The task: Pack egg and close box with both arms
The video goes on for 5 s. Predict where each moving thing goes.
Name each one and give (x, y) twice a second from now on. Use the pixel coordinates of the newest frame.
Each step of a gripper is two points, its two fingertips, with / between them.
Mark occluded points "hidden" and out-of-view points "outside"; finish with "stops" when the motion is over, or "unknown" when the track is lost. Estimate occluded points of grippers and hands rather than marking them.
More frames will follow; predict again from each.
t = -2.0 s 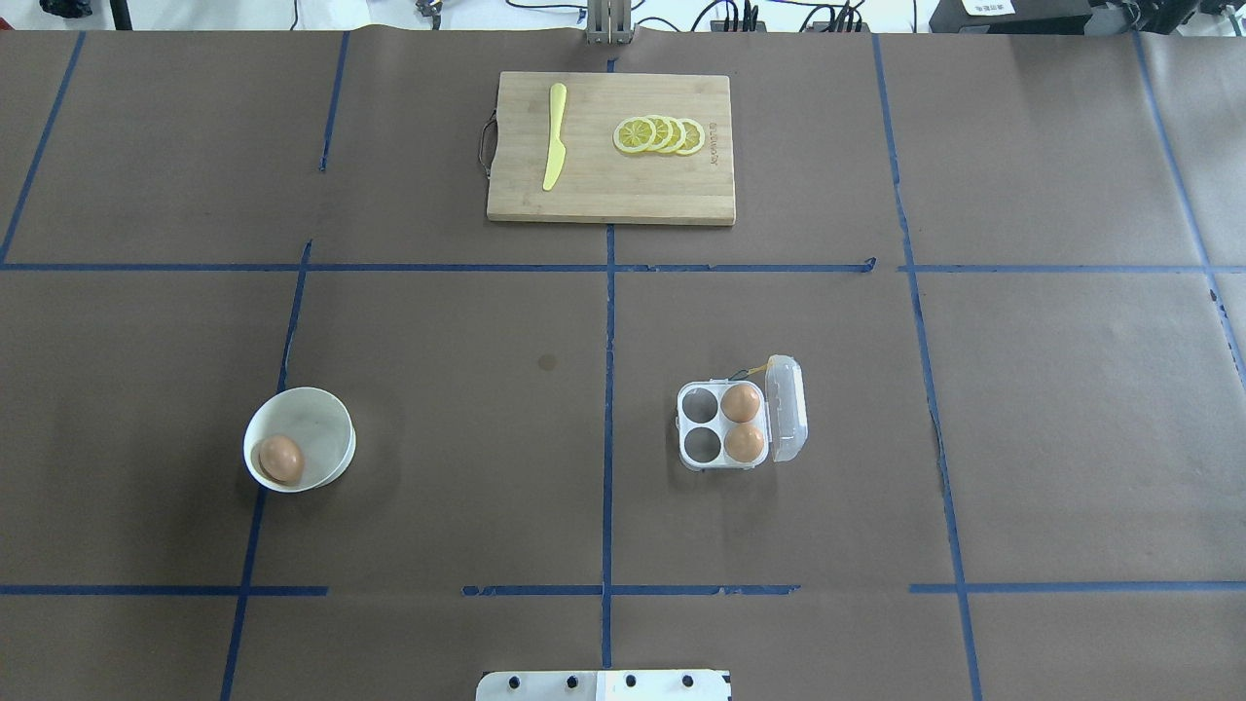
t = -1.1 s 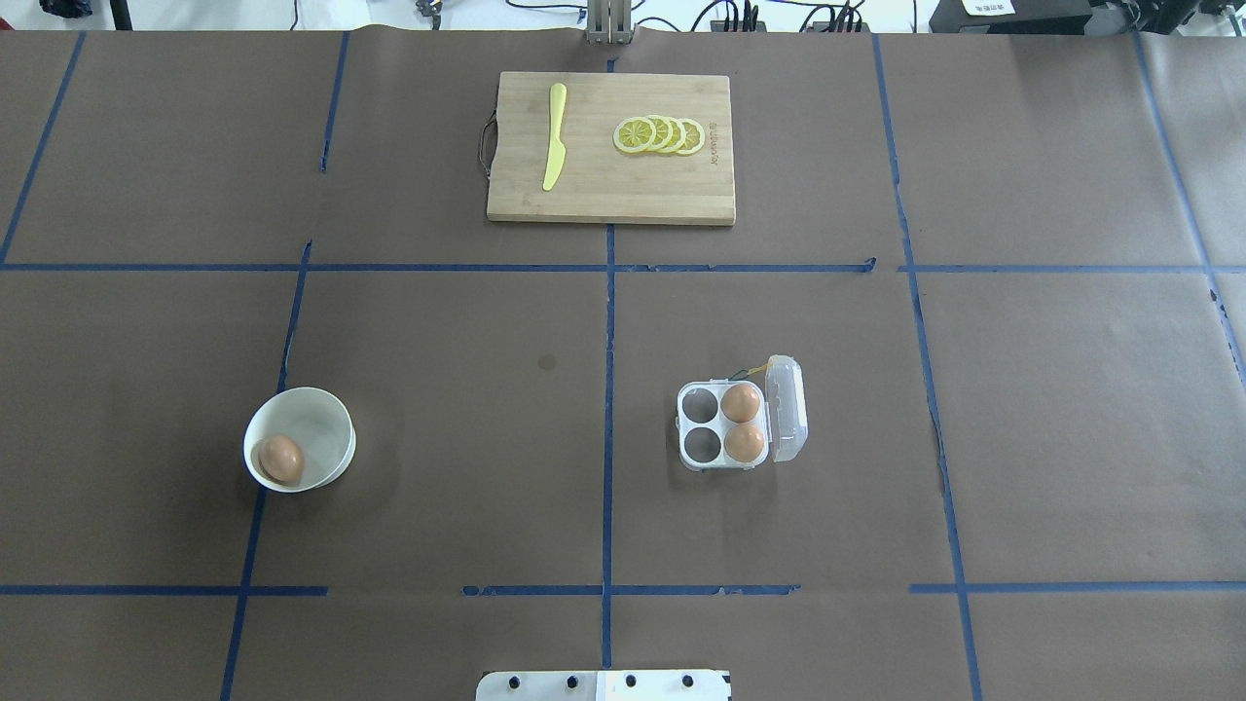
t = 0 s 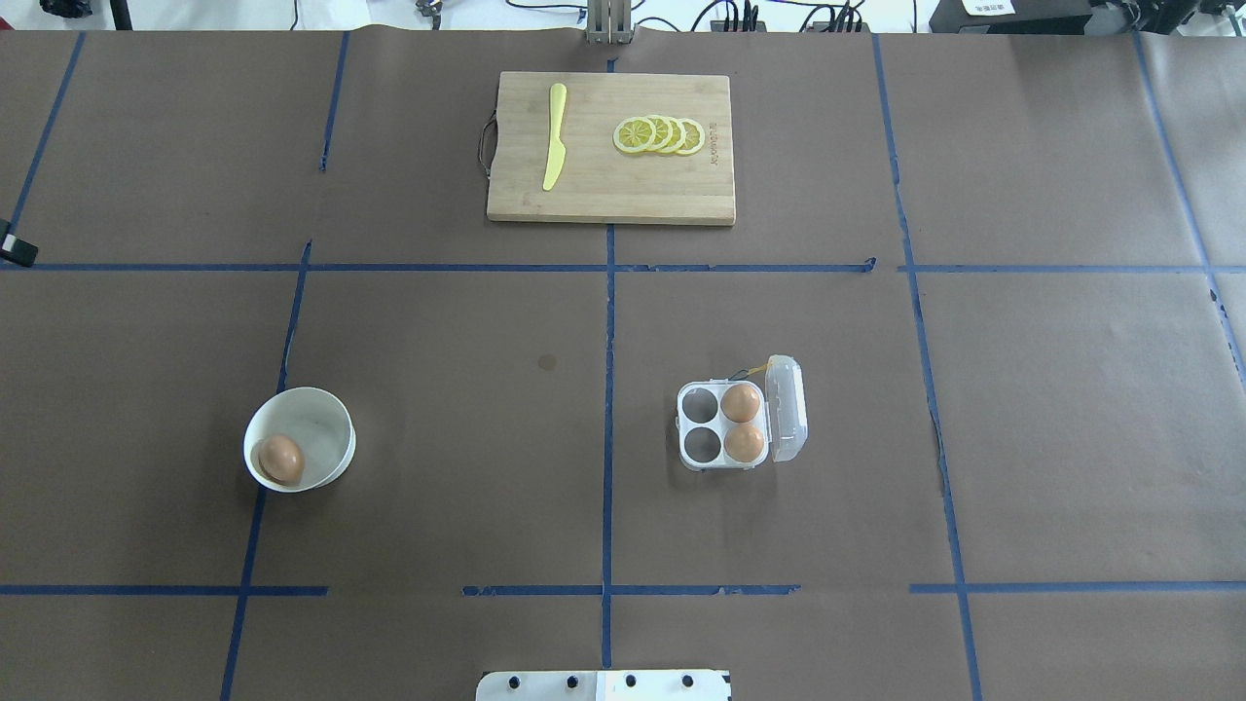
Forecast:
robot's left gripper: outside/(42, 263) (90, 300)/(163, 293) (162, 334)/(236, 327) (211, 370)/(286, 363) (232, 356)/(307, 353) (255, 369)/(330, 368) (272, 384)/(345, 387) (265, 398)/(335, 399) (244, 420)/(318, 417) (252, 436)/(325, 430) (256, 447)/(326, 441)

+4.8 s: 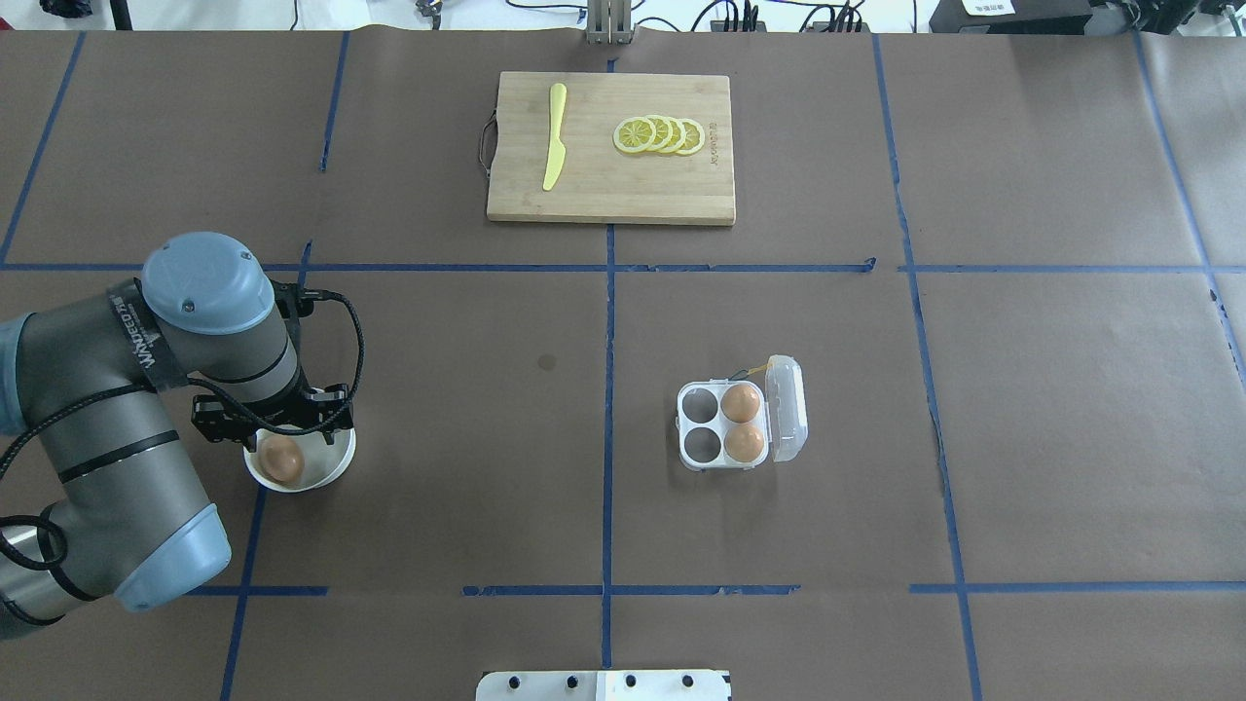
brown egg: (280, 460) (280, 460) (280, 460) (280, 461) (281, 464) (294, 454) (371, 420) (448, 386) (529, 369) (612, 385) (659, 406)
robot's left gripper: (256, 443)/(327, 437) (256, 450)/(326, 444) (257, 453)/(326, 448) (258, 457)/(321, 452) (259, 464)/(300, 460) (267, 455)/(310, 451) (316, 410)/(359, 406) (408, 370)/(451, 367) (512, 357)/(553, 356) (593, 371)/(632, 373) (639, 396)/(677, 400)

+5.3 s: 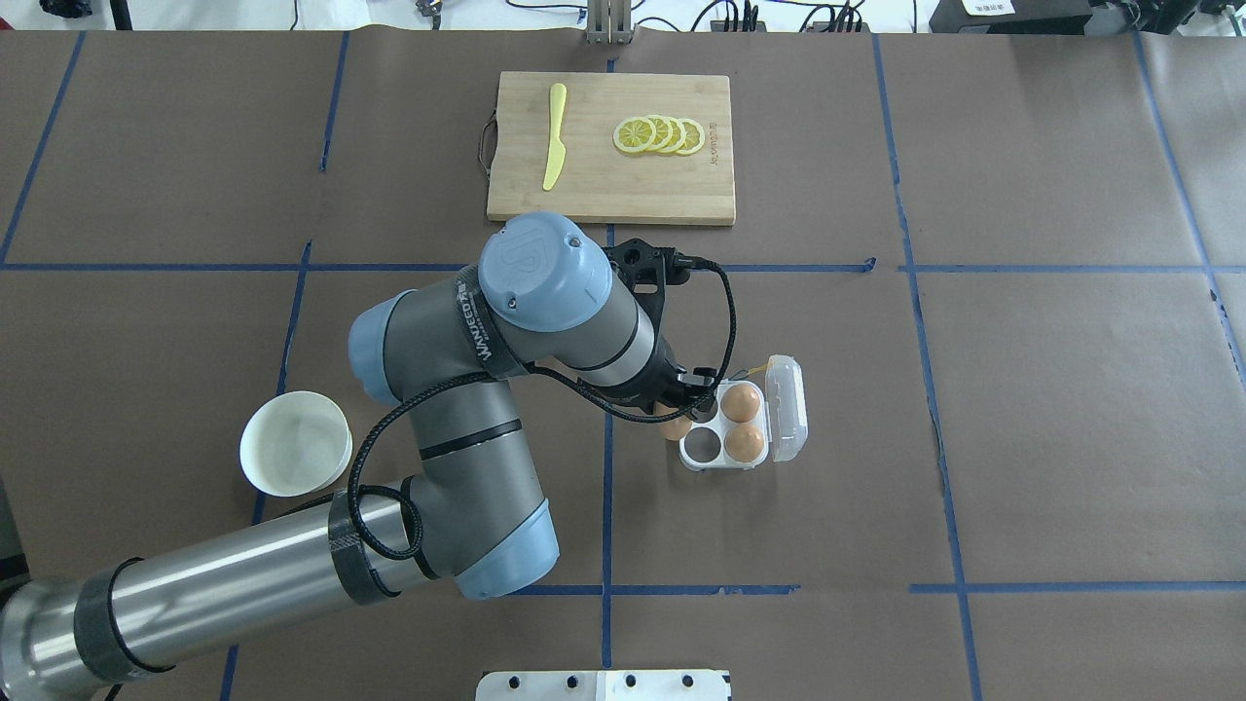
brown egg: (674, 419) (692, 425) (698, 428) (701, 423) (701, 411) stops
robot's left gripper: (655, 407)/(692, 411) (675, 414)/(713, 419) (679, 416)/(716, 421) (682, 414)/(719, 419) (681, 412)/(718, 417) (677, 401)/(732, 410) (670, 395)/(739, 406) (620, 368)/(692, 380) (487, 317)/(553, 337) (359, 289)/(421, 309) (271, 271)/(332, 289)
robot's right gripper: outside outside outside outside outside outside outside outside outside (1192, 297)/outside (1074, 313)/(1134, 297)

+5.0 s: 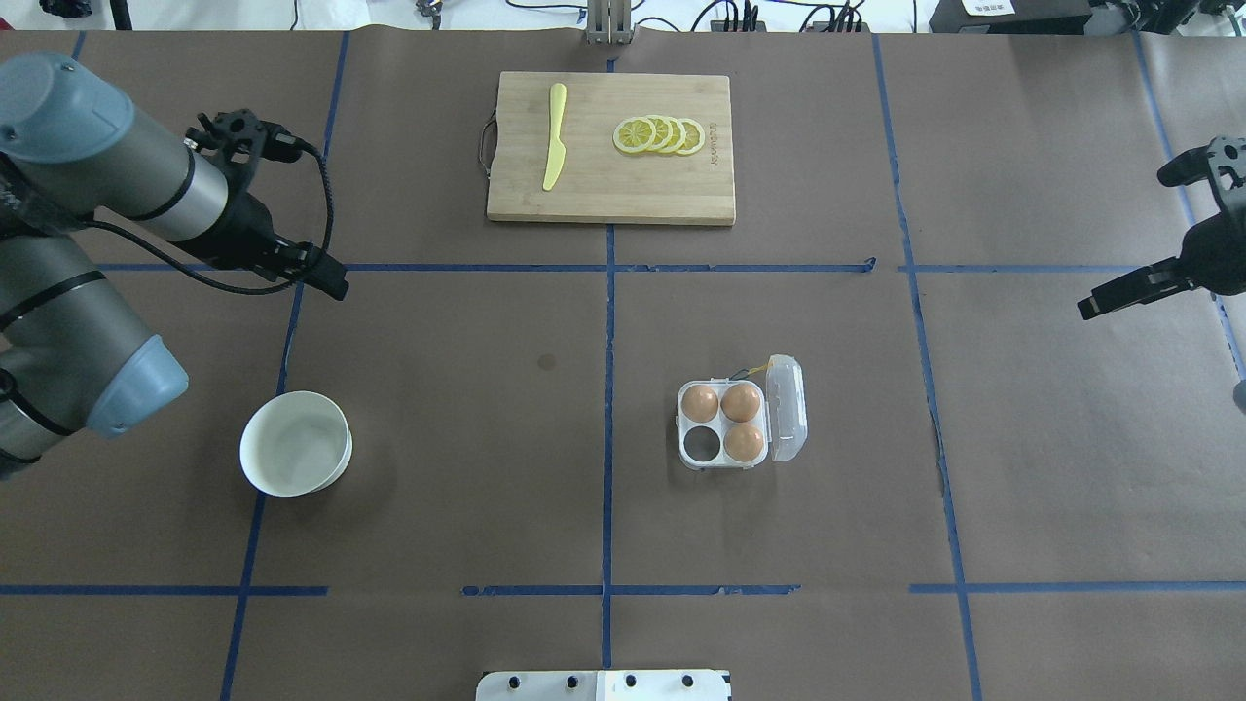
robot's left gripper: (264, 268)/(325, 286) (176, 238)/(238, 251) (158, 241)/(220, 253) (158, 242)/(220, 254) (157, 243)/(220, 254) (138, 242)/(201, 255) (51, 216)/(115, 233) outside outside outside outside
robot's right gripper: (1065, 316)/(1125, 301) (926, 354)/(992, 348) (832, 379)/(900, 377) (740, 395)/(812, 398) (724, 378)/(799, 383) (799, 343)/(872, 347) (931, 308)/(1003, 304) (1046, 267)/(1118, 258) (1133, 246)/(1204, 239) (1156, 246)/(1226, 237) (1160, 251)/(1230, 243)

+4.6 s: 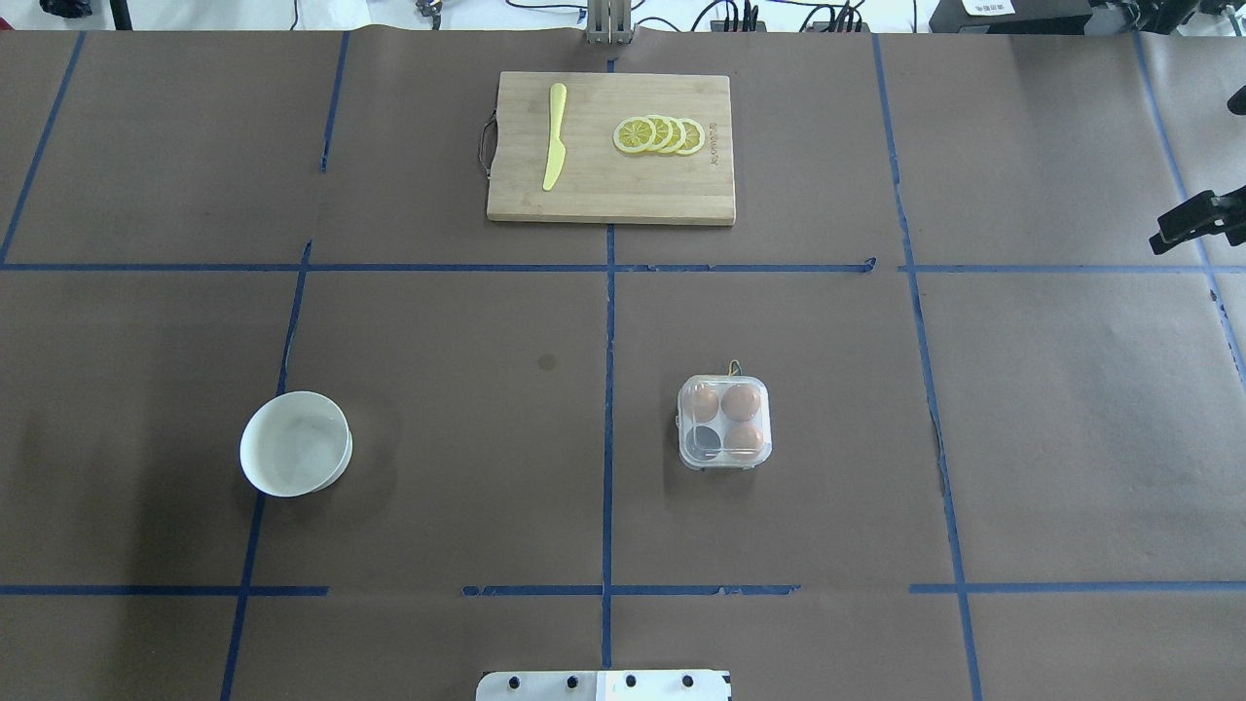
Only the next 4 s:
robot's right gripper: (1157, 247)/(1227, 238) (1161, 251)/(1231, 243) (1157, 248)/(1227, 240) (1160, 251)/(1230, 243) (1162, 253)/(1232, 245) (1160, 251)/(1231, 243) (1177, 262)/outside (1209, 295)/outside (1229, 315)/outside

